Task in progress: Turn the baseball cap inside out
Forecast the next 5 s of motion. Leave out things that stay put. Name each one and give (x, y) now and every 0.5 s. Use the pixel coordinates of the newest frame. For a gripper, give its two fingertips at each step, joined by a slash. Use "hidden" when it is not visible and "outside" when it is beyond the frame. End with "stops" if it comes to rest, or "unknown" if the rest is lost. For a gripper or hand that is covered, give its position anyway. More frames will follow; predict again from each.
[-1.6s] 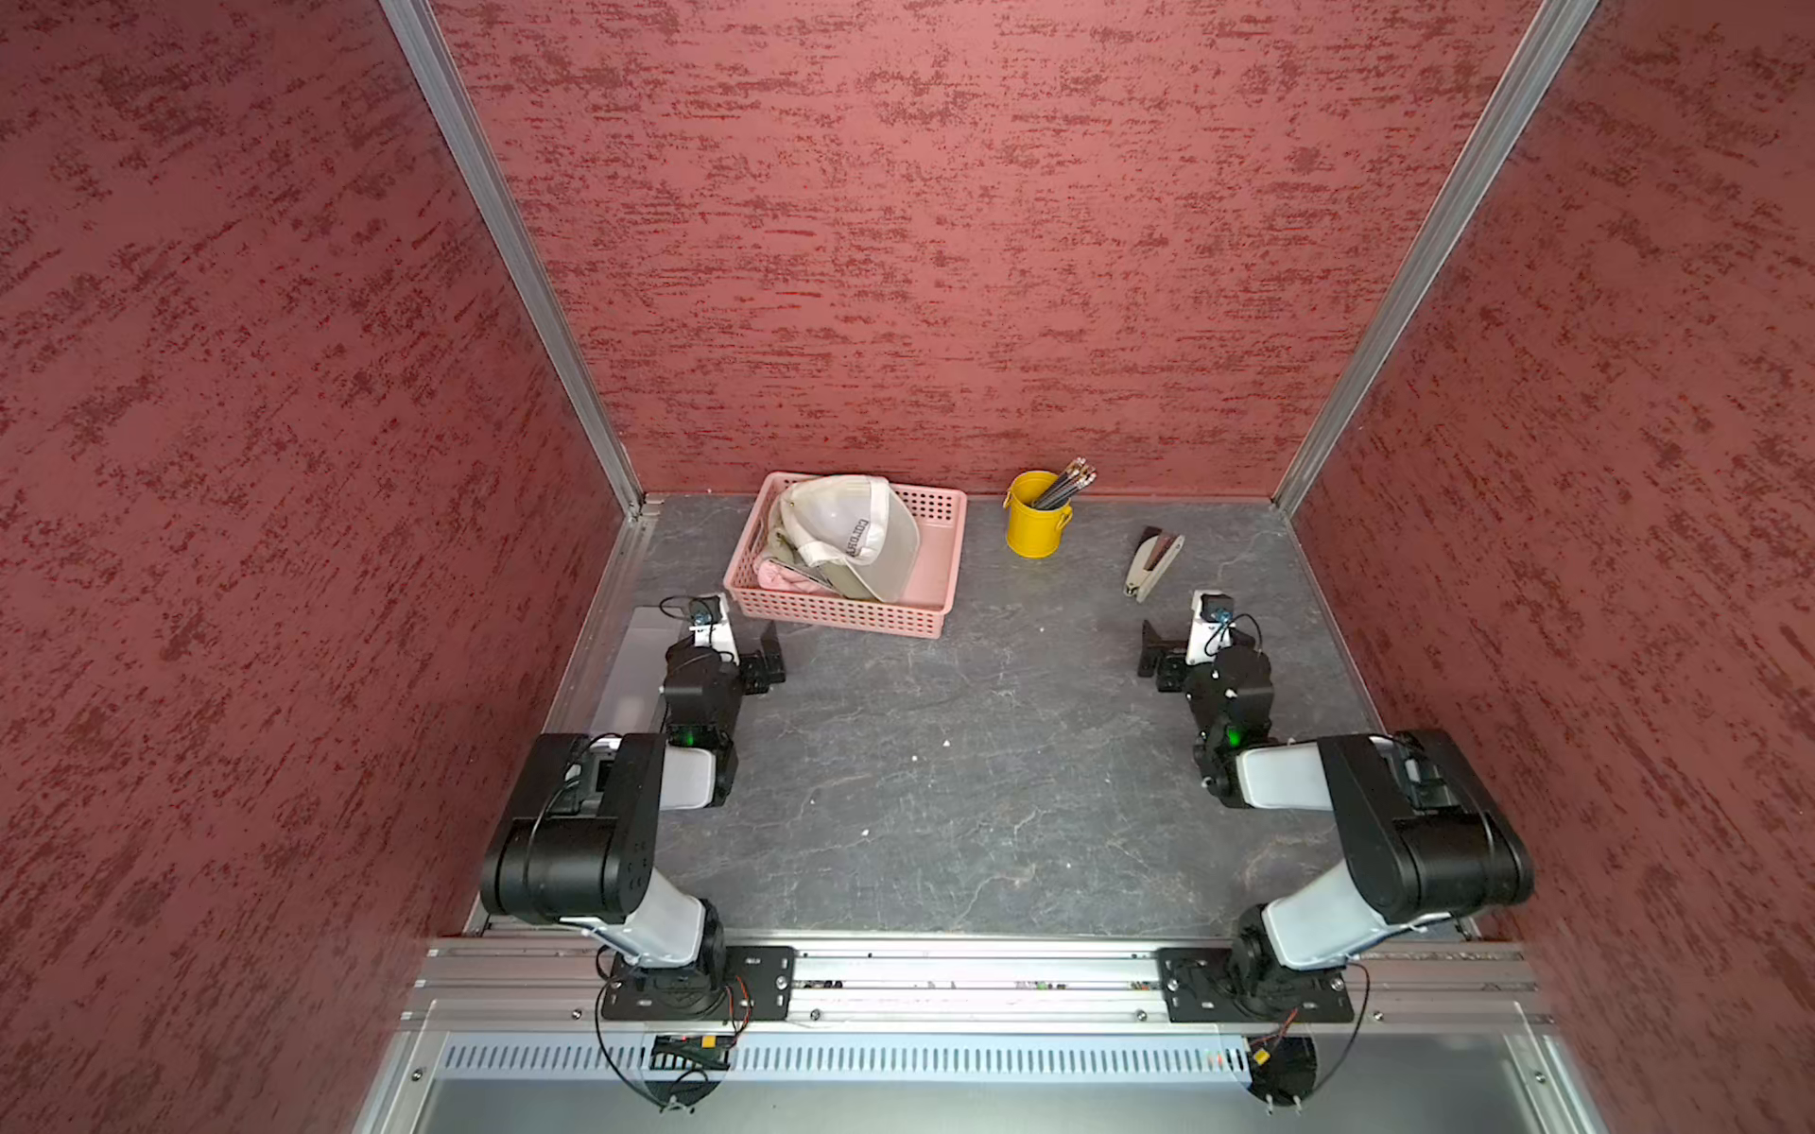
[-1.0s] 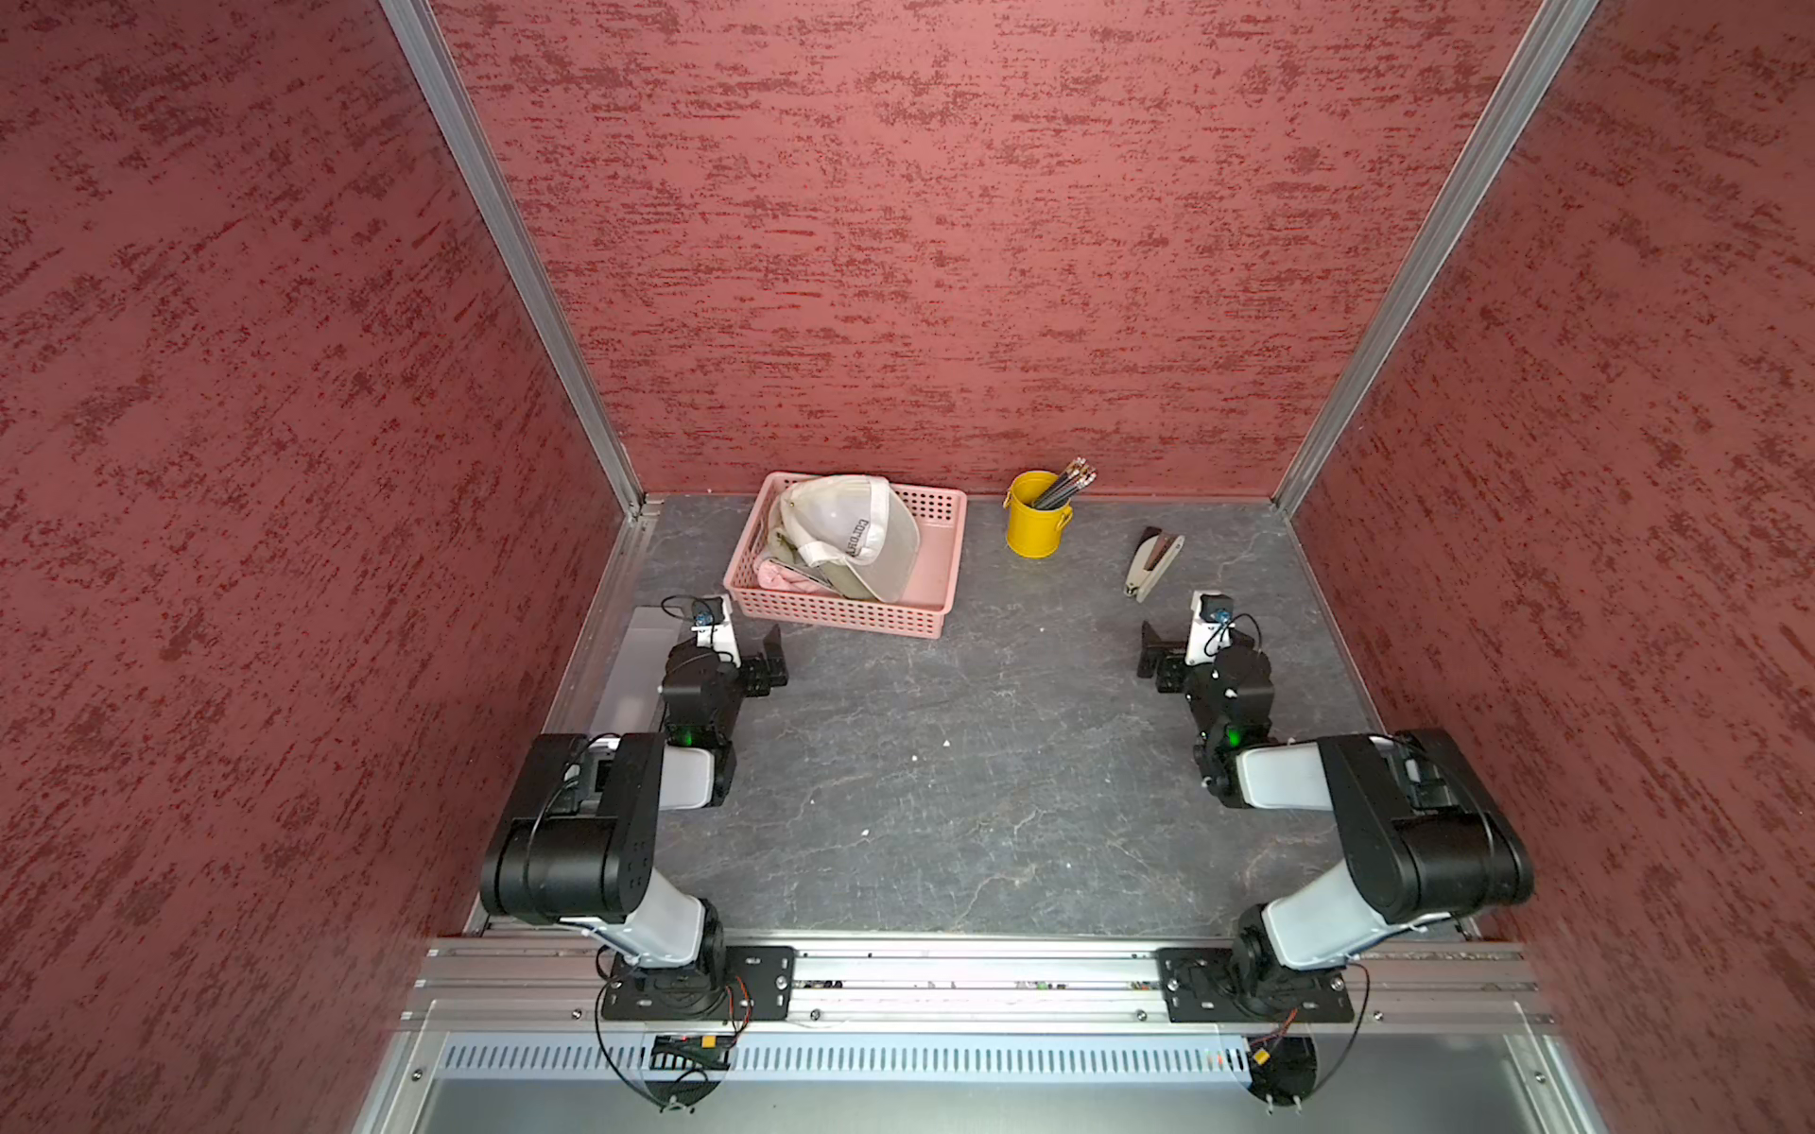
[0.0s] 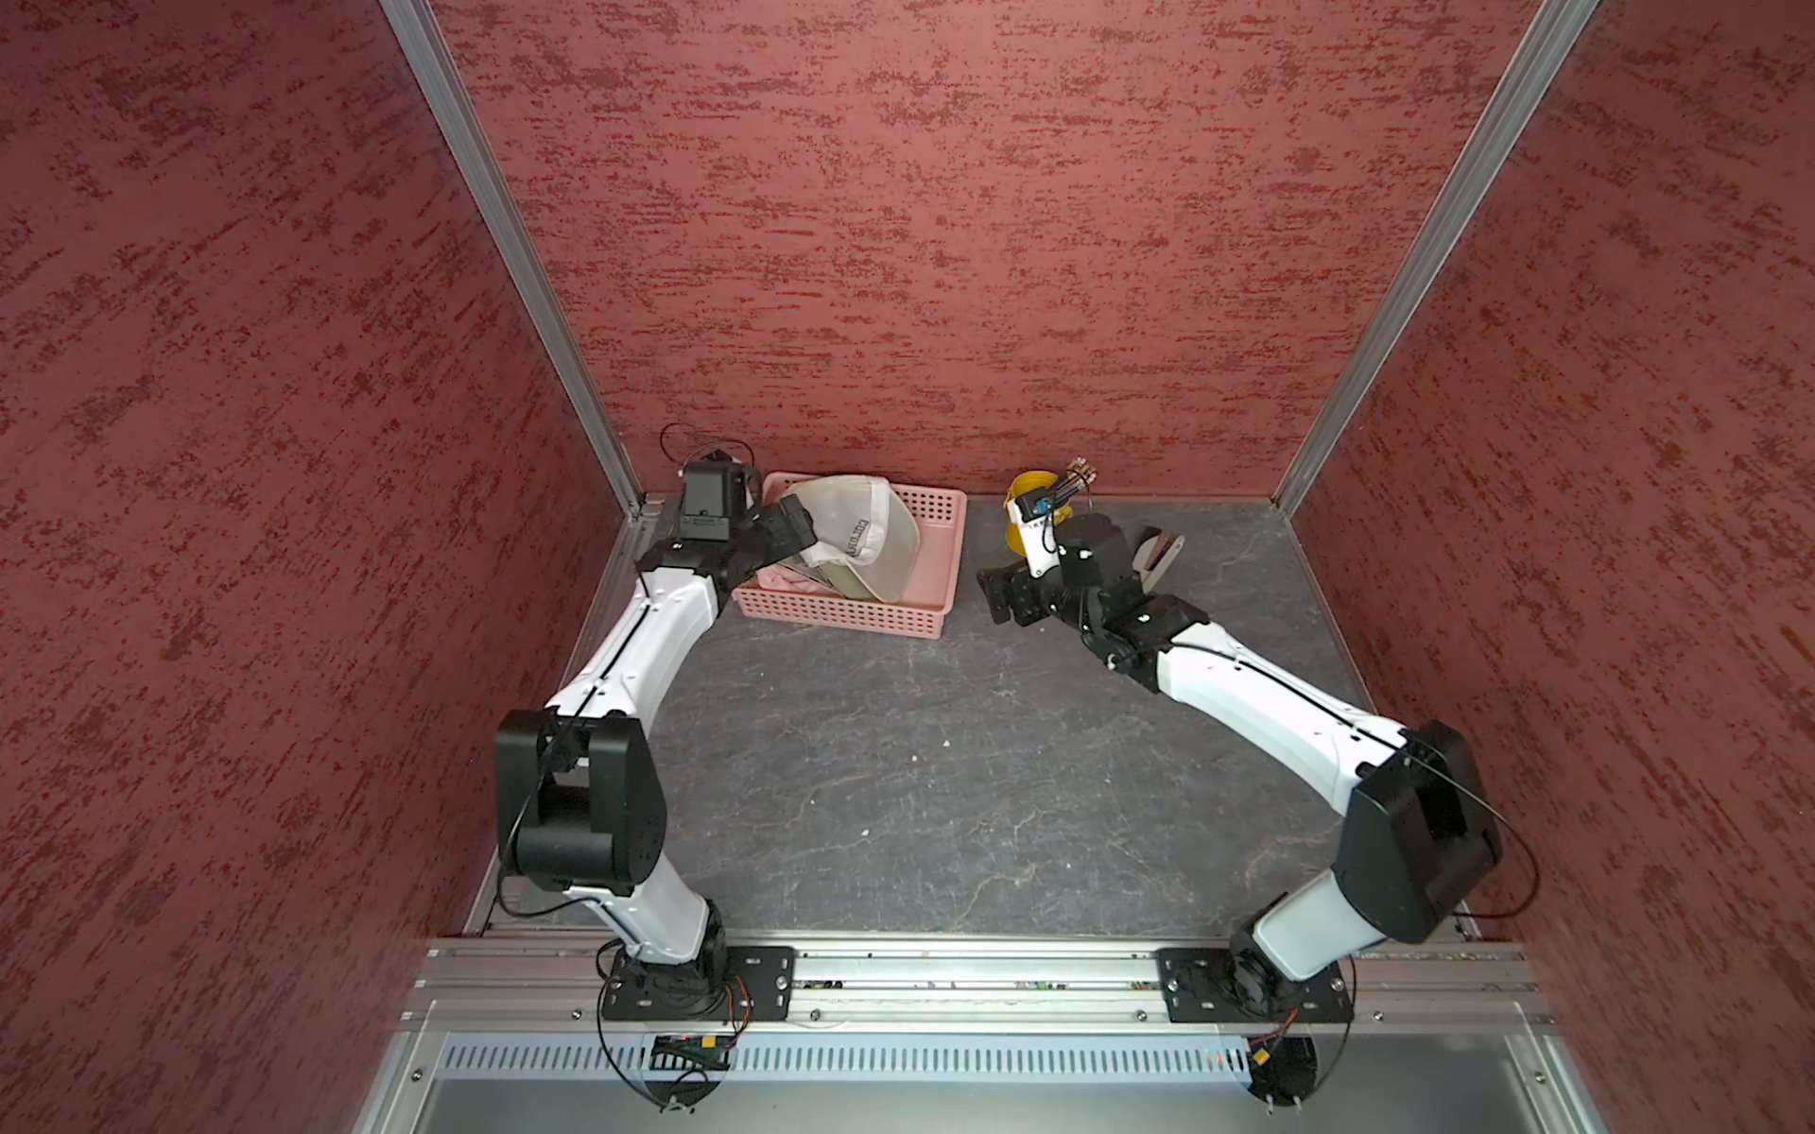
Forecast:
cream baseball cap: (854, 533) (858, 533) (862, 533) (885, 519) (922, 488) (950, 513) (933, 544) (967, 601) (1002, 617) (1026, 633) (1012, 652)
robot's left gripper: (753, 543)/(809, 517) (791, 556)/(833, 527) (811, 542)/(829, 529) (865, 493)/(868, 492) (915, 464)/(917, 463) (948, 511)/(951, 511) (948, 520)/(951, 519) (887, 527)/(945, 536) (931, 607)/(986, 651) (928, 562)/(982, 592) (960, 575)/(984, 594)
robot's right gripper: (979, 576)/(1038, 552) (959, 589)/(1014, 567) (957, 590)/(1011, 569) (954, 604)/(1006, 578) (936, 577)/(992, 550) (939, 577)/(988, 564) (956, 582)/(969, 580) (990, 632)/(992, 631) (1030, 651)/(1033, 651) (1039, 660)/(1042, 659) (1036, 684)/(1040, 683)

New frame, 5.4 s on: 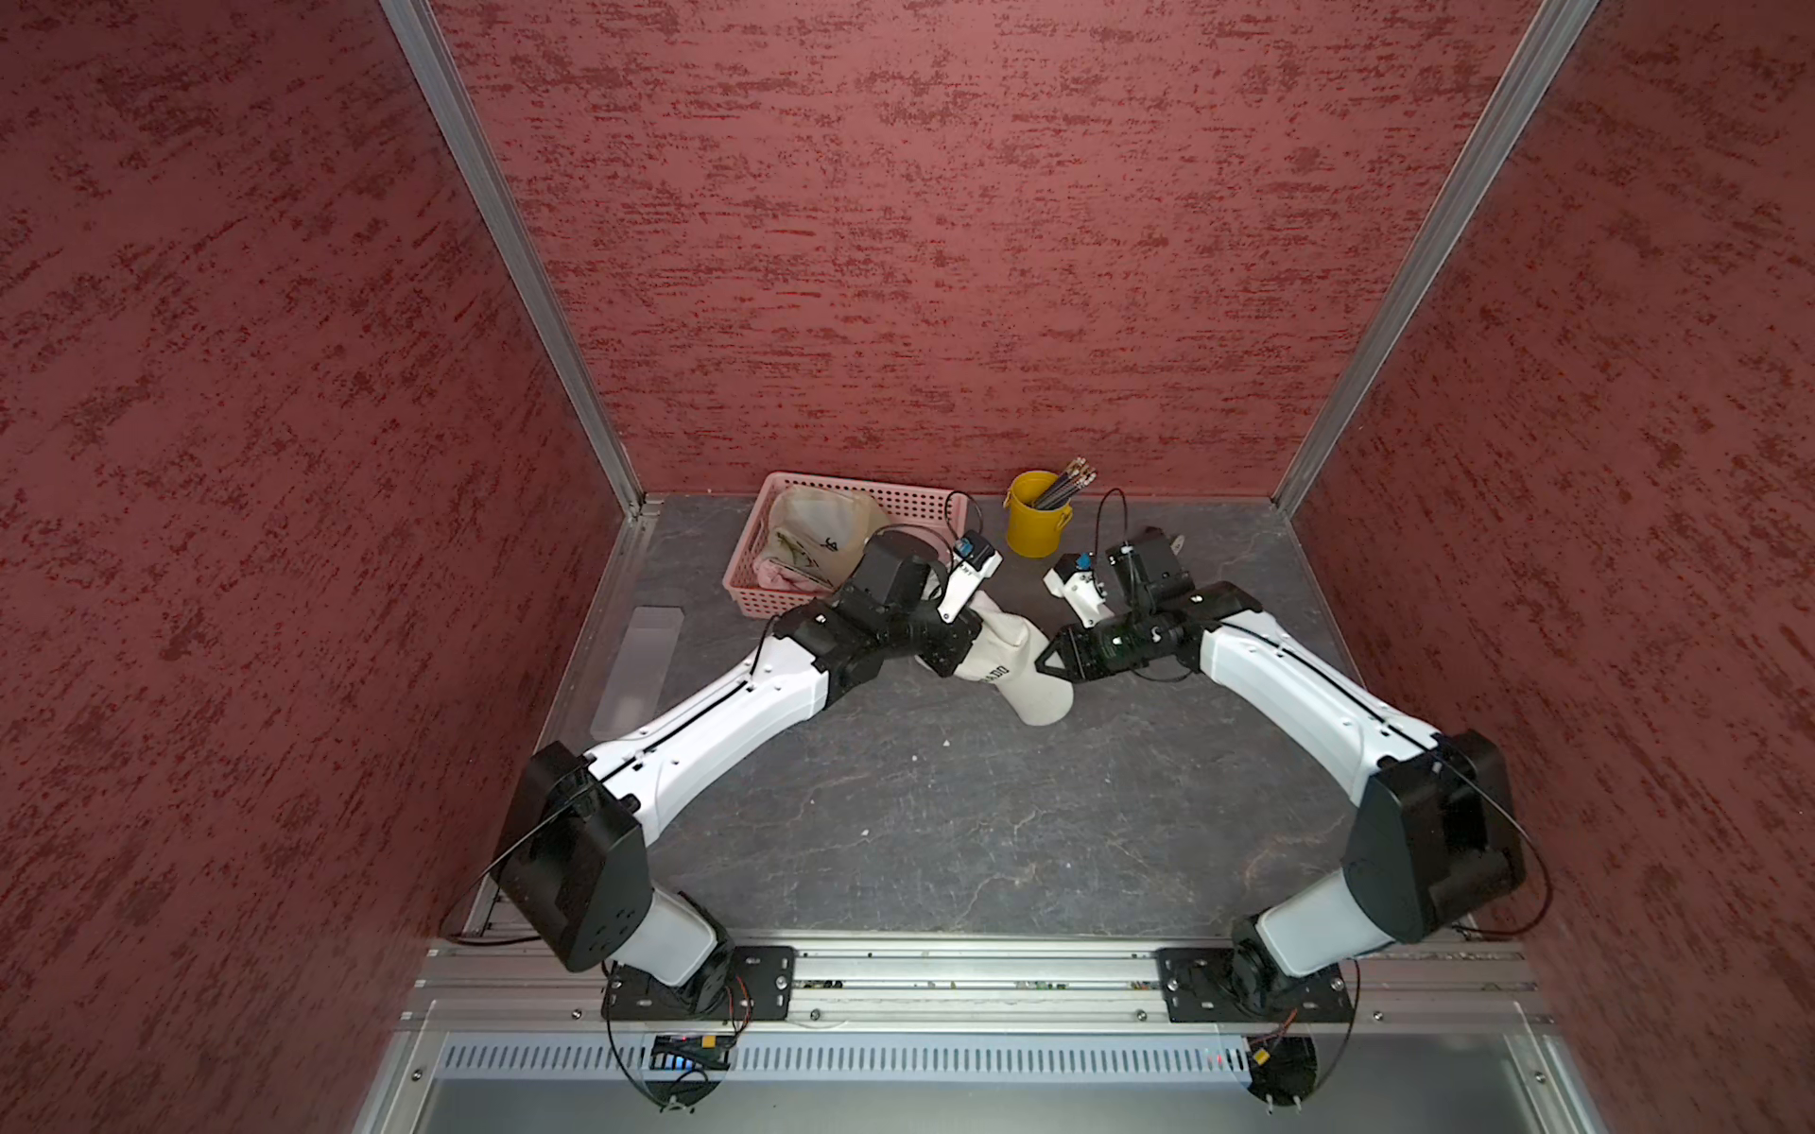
cream baseball cap: (1012, 663) (1012, 625) (991, 635) (998, 628) (992, 631) (1003, 628) (1046, 659) stops
robot's left gripper: (978, 619)/(980, 620) (1030, 647)/(1031, 647) (1020, 581)/(1021, 580) (1032, 571)/(1034, 570) (1047, 573)/(1048, 572) (987, 565)/(988, 564) (923, 601)/(956, 593) (954, 656)/(1004, 654) (977, 651)/(1024, 648) (989, 660)/(1014, 658) (1037, 675)/(1039, 675)
robot's right gripper: (1039, 666)/(1048, 665) (1042, 603)/(1067, 600) (1096, 619)/(1136, 620) (1067, 619)/(1099, 622) (1031, 607)/(1054, 614) (1044, 618)/(1045, 618) (1072, 630)/(1074, 631) (1076, 621)/(1078, 622) (1071, 620)/(1073, 621) stops

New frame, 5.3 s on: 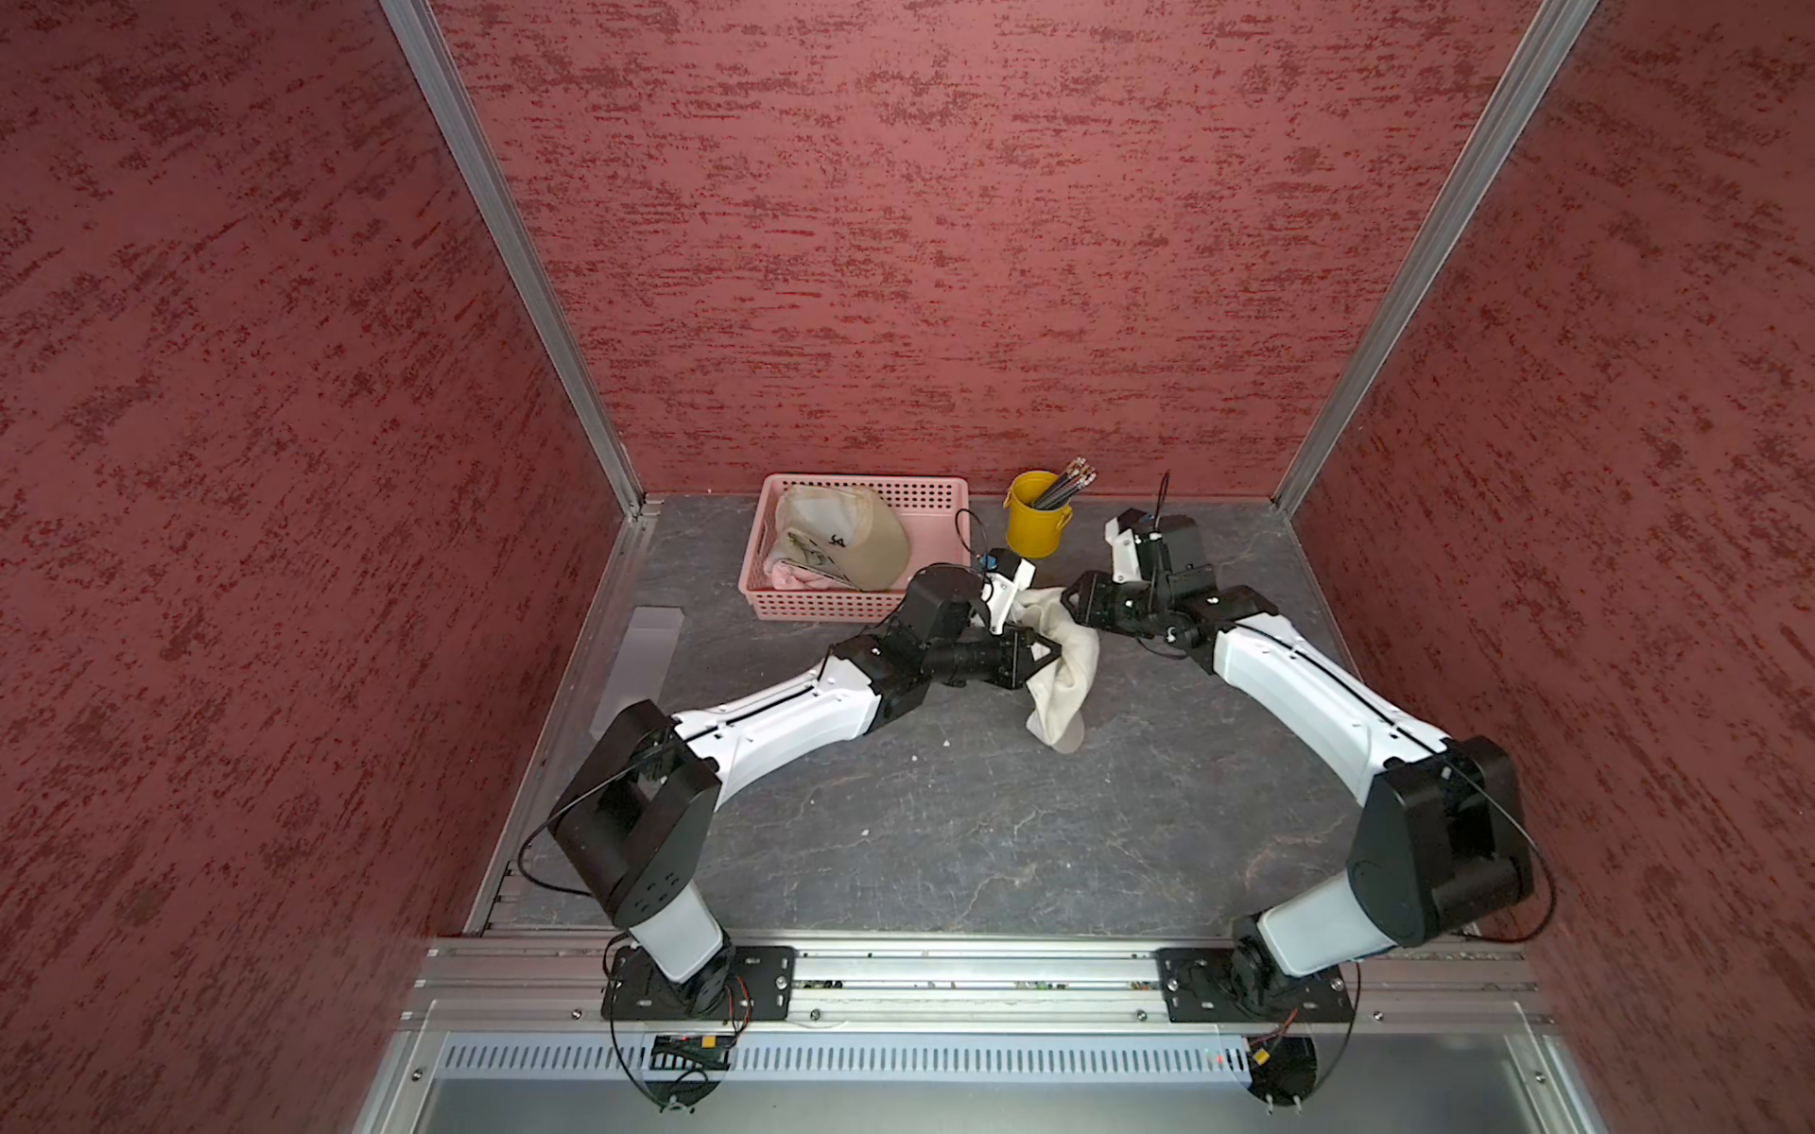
robot's left gripper: (1058, 652)/(1060, 652) (1058, 611)/(1059, 612) (1055, 610)/(1057, 610) (1060, 617)/(1062, 618) (1028, 619)/(1029, 619) (996, 636)/(1019, 641) (922, 623)/(954, 615) (970, 629)/(1006, 627) (927, 619)/(967, 619) (912, 618)/(952, 619) (910, 620)/(951, 622)
robot's right gripper: (1063, 598)/(1088, 604) (1058, 589)/(1095, 596) (1066, 594)/(1098, 598) (1055, 617)/(1082, 624) (1074, 621)/(1079, 622) (1104, 613)/(1106, 614) (1088, 637)/(1089, 637) (1044, 669)/(1059, 667) (1062, 625)/(1095, 623) (1124, 657)/(1167, 669) (1146, 675)/(1178, 700)

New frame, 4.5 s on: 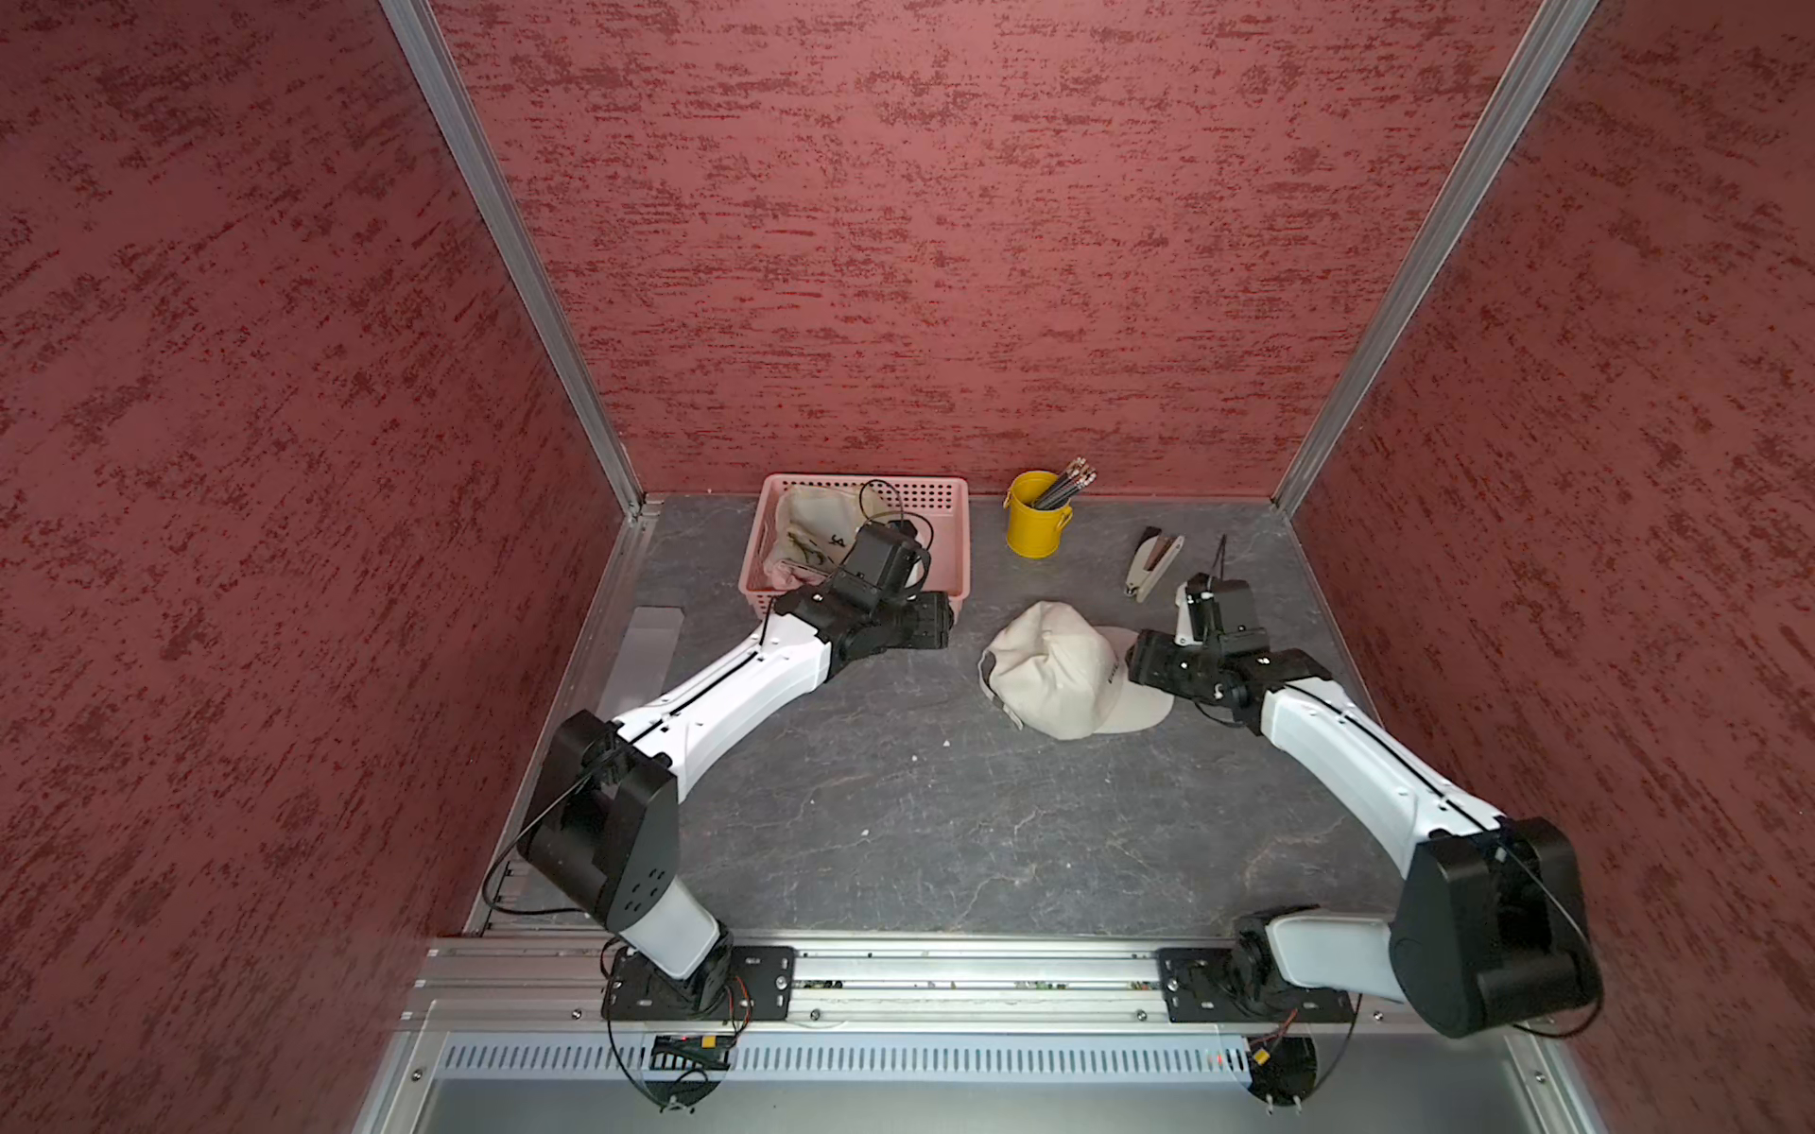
cream baseball cap: (1069, 672) (1069, 672) (1062, 670) (1047, 663) (1041, 661) (1041, 661) (1039, 659) (1030, 634) (1015, 591) (1018, 581) (1027, 568)
robot's left gripper: (912, 618)/(952, 619) (910, 620)/(951, 622) (910, 615)/(951, 617) (909, 612)/(950, 616) (918, 605)/(960, 614) (902, 598)/(945, 605) (900, 574)/(943, 582) (979, 591)/(1029, 626) (1032, 597)/(1095, 658) (1023, 579)/(1086, 634) (1033, 581)/(1094, 636)
robot's right gripper: (1124, 657)/(1167, 669) (1146, 675)/(1178, 700) (1140, 676)/(1165, 696) (1137, 673)/(1138, 673) (1126, 663)/(1149, 684) (1113, 649)/(1133, 670) (1115, 656)/(1116, 658) (1101, 611)/(1103, 612) (1104, 591)/(1105, 593) (1110, 579)/(1111, 581) (1117, 579)/(1118, 581)

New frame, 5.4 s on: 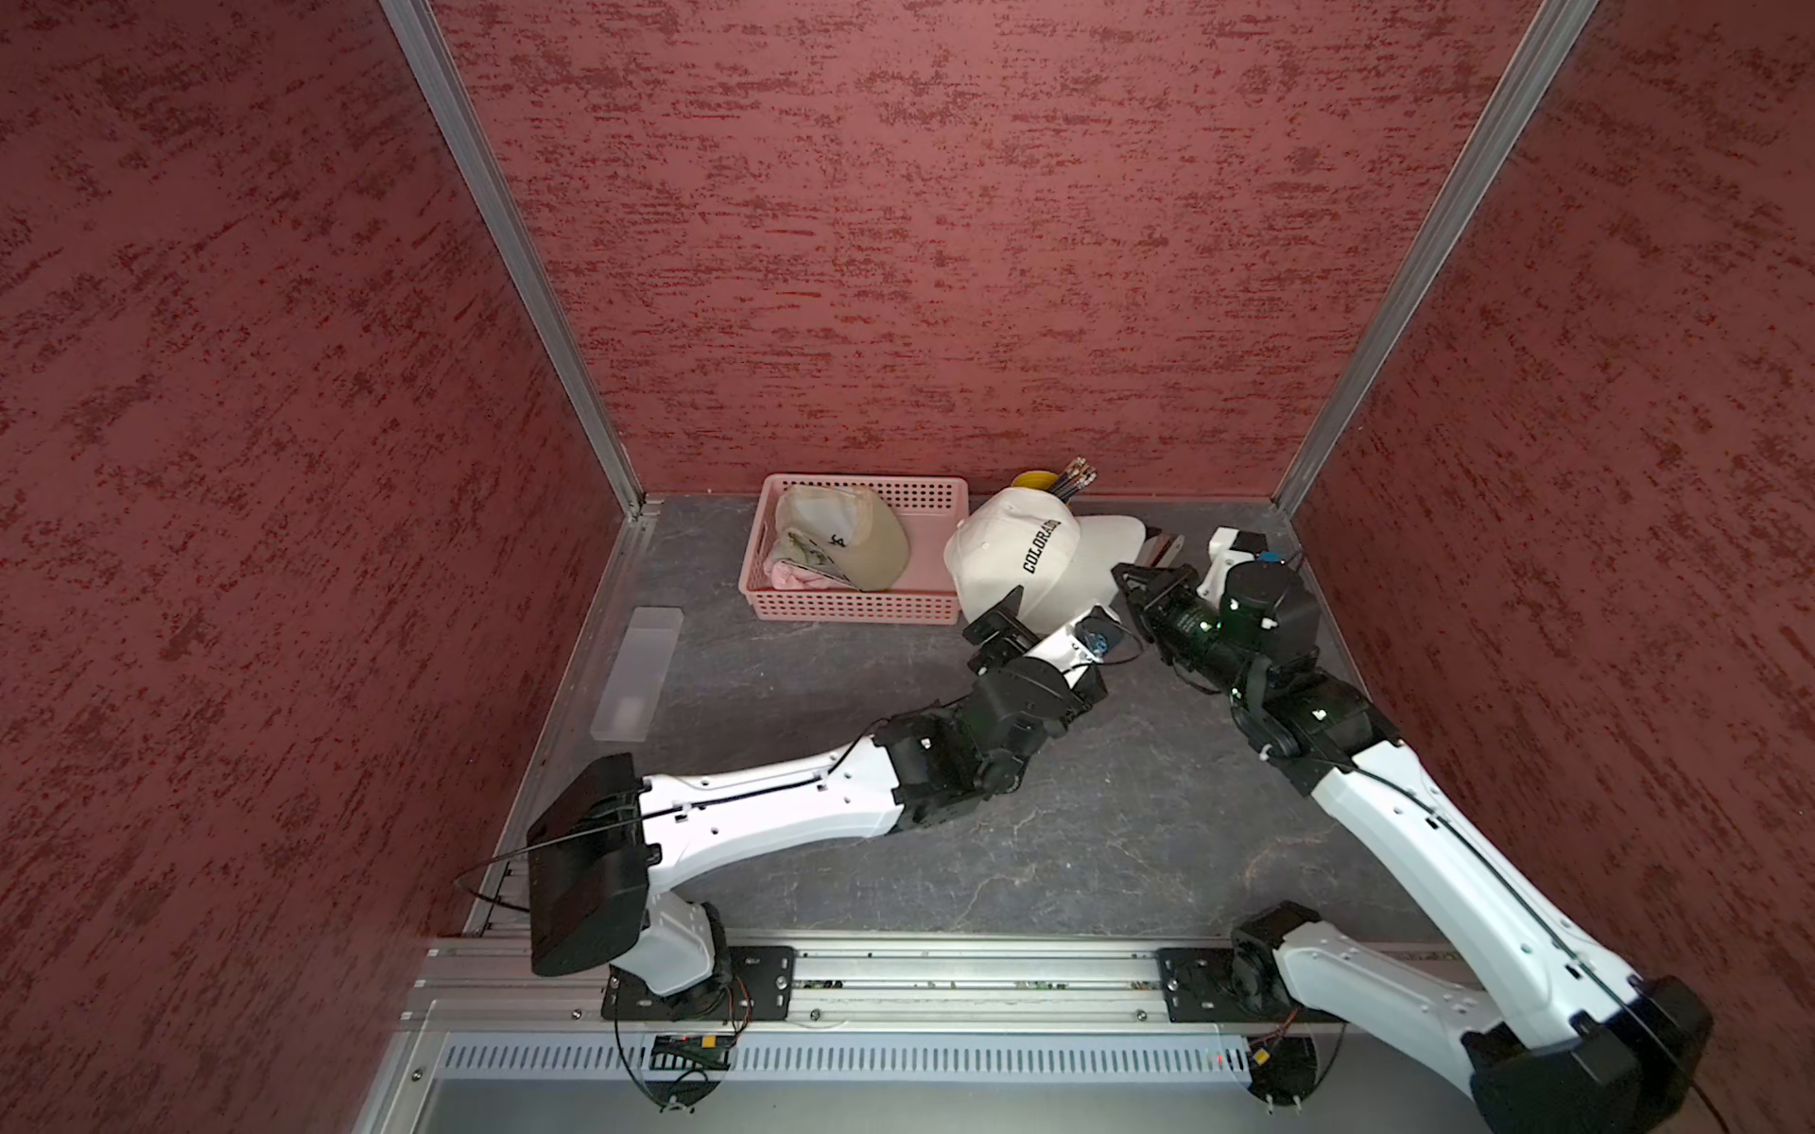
cream baseball cap: (1035, 558) (1022, 547) (1010, 542) (1008, 542) (1001, 587) (961, 577) (965, 594) (969, 591) (966, 584) (958, 578) (950, 570)
robot's left gripper: (1023, 591)/(1086, 647) (1025, 588)/(1085, 647) (1032, 561)/(1084, 613) (1047, 562)/(1070, 582) (1031, 588)/(1033, 590) (925, 548)/(928, 549) (940, 565)/(942, 566) (931, 559)/(934, 559) (910, 555)/(912, 555) (898, 547)/(901, 547) (901, 541)/(903, 541)
robot's right gripper: (1113, 572)/(1114, 574) (1106, 558)/(1106, 561) (1090, 561)/(1090, 564) (1094, 556)/(1094, 558) (1074, 558)/(1080, 579) (1025, 567)/(1039, 569) (969, 582)/(970, 582) (965, 544)/(966, 544) (958, 546)/(970, 549) (964, 602)/(978, 595) (954, 641)/(964, 635)

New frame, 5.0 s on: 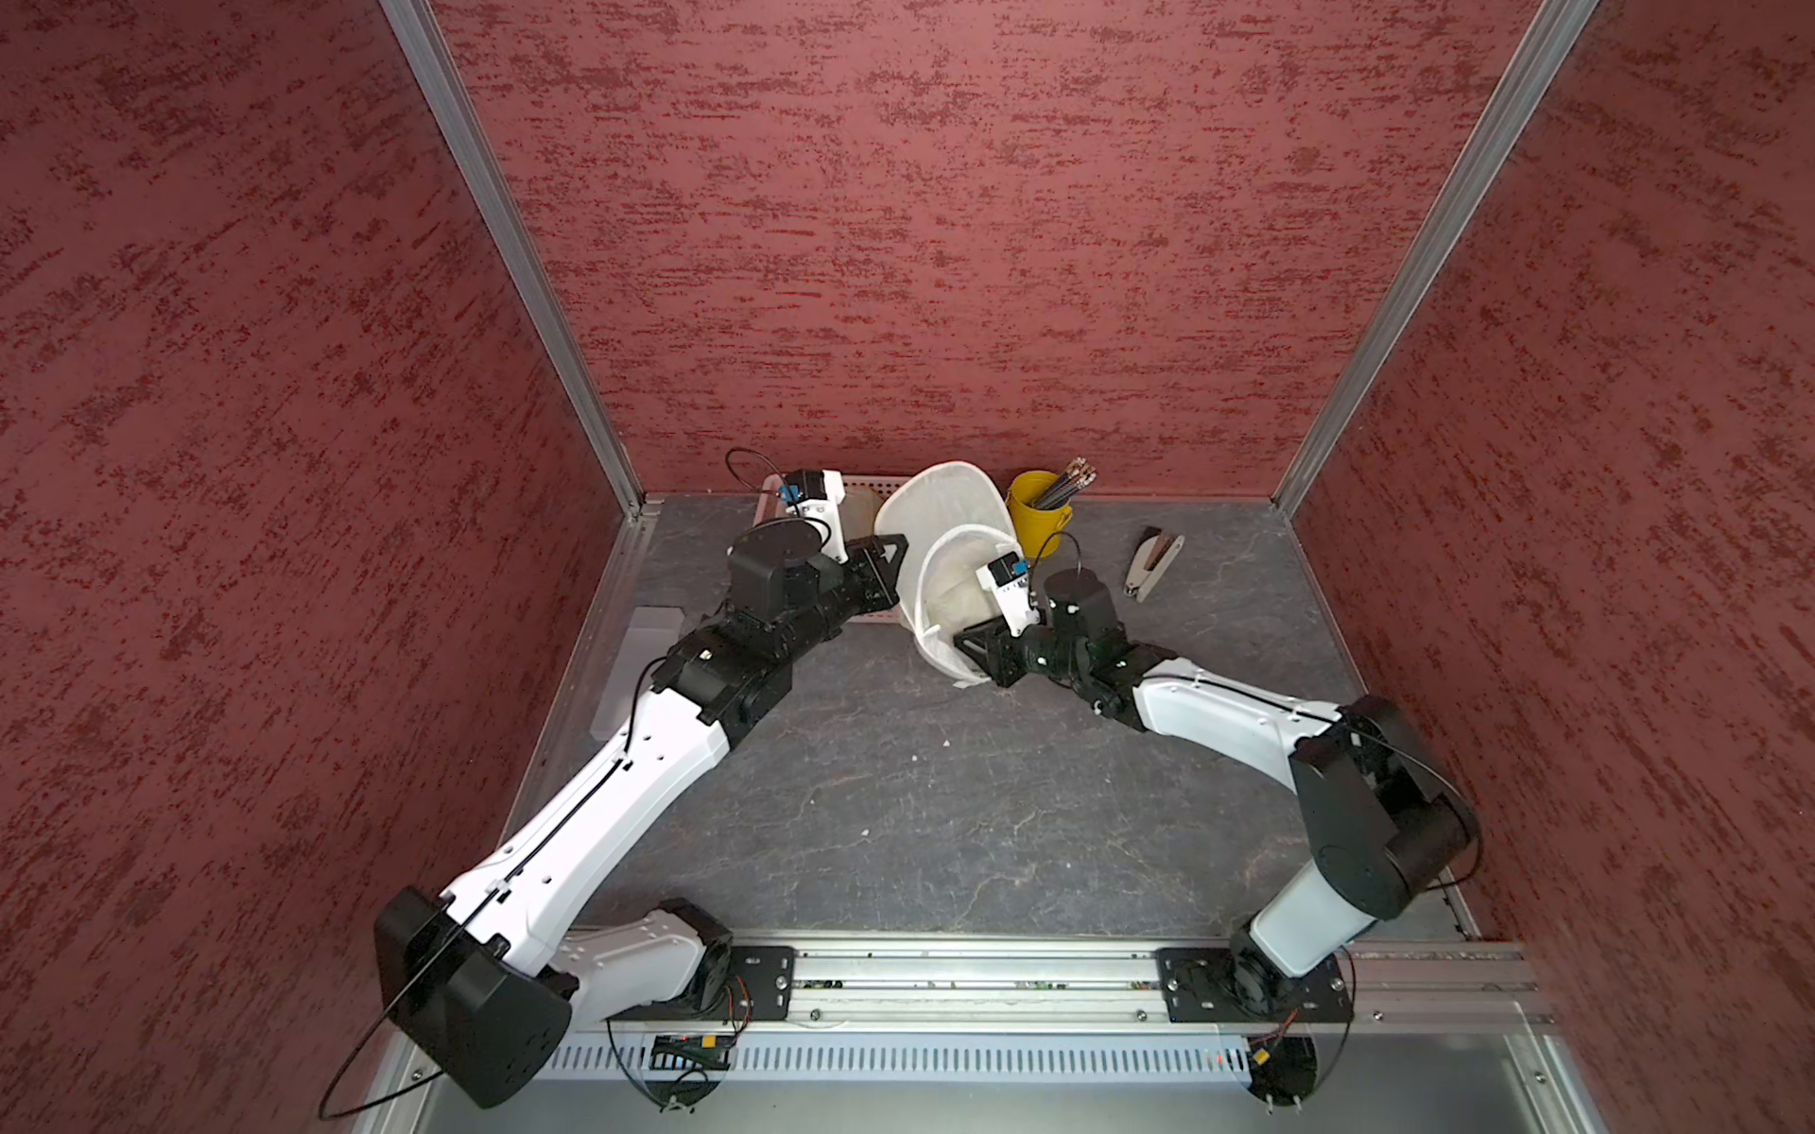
robot's right gripper: (954, 641)/(964, 635) (964, 601)/(978, 594) (961, 611)/(975, 608) (994, 566)/(996, 565) (945, 592)/(945, 592) (965, 580)/(967, 579) (959, 562)/(960, 562) (966, 542)/(967, 541) (906, 585)/(907, 585) (907, 598)/(907, 597) (906, 557)/(906, 556)

